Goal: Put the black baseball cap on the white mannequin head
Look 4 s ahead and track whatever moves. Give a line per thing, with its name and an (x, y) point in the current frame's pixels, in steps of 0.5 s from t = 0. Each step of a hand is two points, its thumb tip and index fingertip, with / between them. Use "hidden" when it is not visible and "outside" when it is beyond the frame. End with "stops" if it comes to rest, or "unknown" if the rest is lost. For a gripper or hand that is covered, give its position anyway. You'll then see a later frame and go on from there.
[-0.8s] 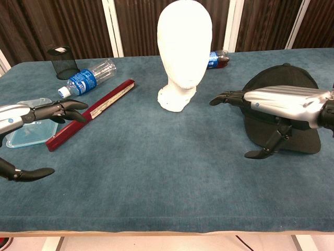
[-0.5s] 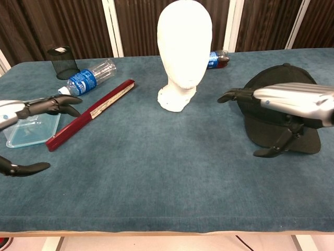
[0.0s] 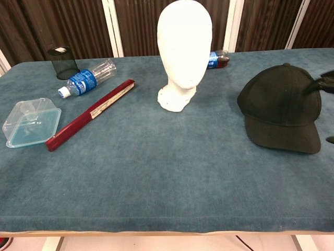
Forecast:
black baseball cap: (281, 108) (281, 108) (279, 104) (277, 92) (290, 66) (298, 33) (249, 1) (201, 6) (192, 14)
right robot hand: (326, 139)/(304, 93) (309, 151)/(295, 113) (298, 150)/(292, 123) (302, 124)/(299, 109) (314, 91)/(314, 84) outside outside outside (194, 20)/(192, 10)

